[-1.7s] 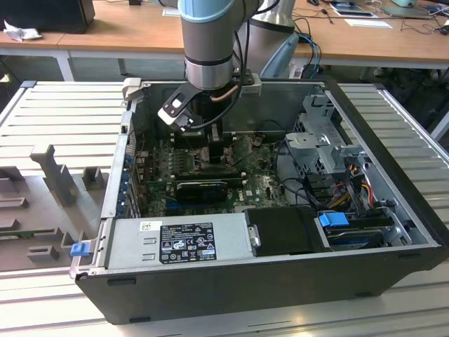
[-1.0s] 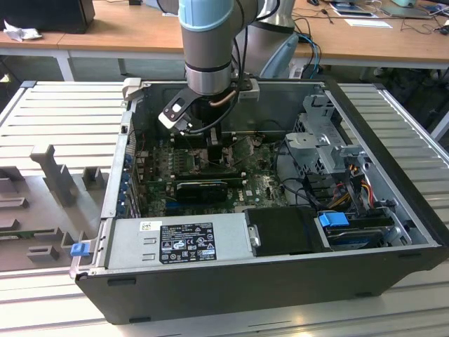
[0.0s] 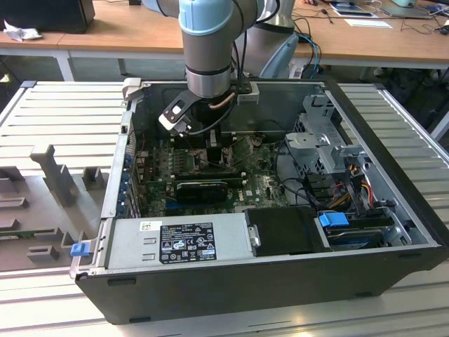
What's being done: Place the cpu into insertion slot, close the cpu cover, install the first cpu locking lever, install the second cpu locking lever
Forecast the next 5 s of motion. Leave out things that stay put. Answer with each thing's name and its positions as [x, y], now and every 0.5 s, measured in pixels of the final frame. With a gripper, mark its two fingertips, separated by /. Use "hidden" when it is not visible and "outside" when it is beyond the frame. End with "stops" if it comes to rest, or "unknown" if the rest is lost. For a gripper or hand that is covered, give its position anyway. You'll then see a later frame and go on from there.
gripper: [214, 167]/[212, 153] [214, 167]/[212, 153] [214, 168]/[212, 154] [214, 168]/[212, 152] [214, 167]/[212, 151] [214, 165]/[212, 150] [214, 162]/[213, 154] [213, 158]/[213, 157] stops

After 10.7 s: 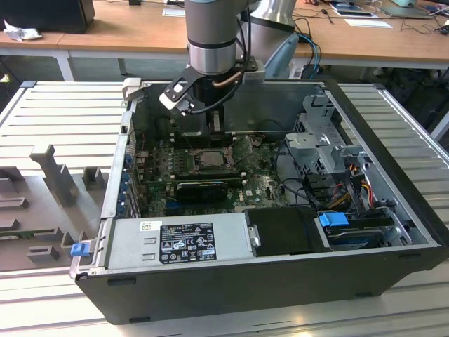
gripper: [216, 147]/[216, 146] [217, 144]/[216, 144] [220, 142]/[220, 142] [225, 142]/[225, 141] [231, 142]/[231, 141] [236, 141]/[236, 141] [245, 142]/[244, 141] [250, 142]/[250, 142] [255, 142]/[255, 142] [261, 142]/[261, 142] [259, 146]/[259, 145]

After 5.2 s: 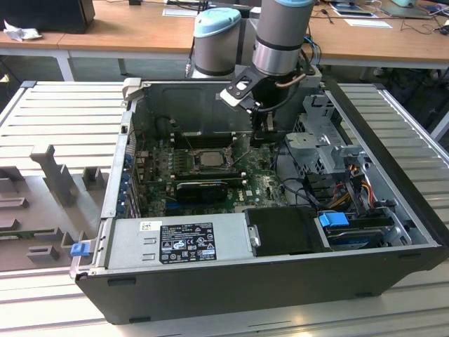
metal CPU socket cover: [240, 149] [236, 148] [233, 147] [232, 147] [231, 147] [229, 147] [228, 147] [227, 147] [222, 148] [217, 153] [212, 159]
gripper: [255, 146]/[255, 146] [251, 146]/[251, 146] [248, 146]/[248, 146] [247, 146]/[247, 146] [245, 146]/[245, 146] [242, 146]/[242, 146] [239, 146]/[239, 146] [237, 146]/[237, 146] [235, 146]/[235, 146] [233, 146]/[233, 146] [230, 147]/[230, 147]

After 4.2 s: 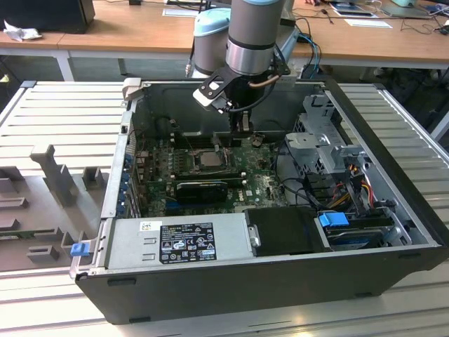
metal CPU socket cover: [220, 149] [215, 155] [212, 159] stops
gripper: [235, 146]/[235, 146] [232, 146]/[232, 146] [229, 149]/[229, 149] [220, 153]/[220, 152] [217, 153]/[217, 153] [215, 153]/[215, 153] [211, 153]/[211, 153] [211, 153]/[211, 153] [210, 153]/[210, 153] [210, 150]/[210, 150] [210, 145]/[210, 145]

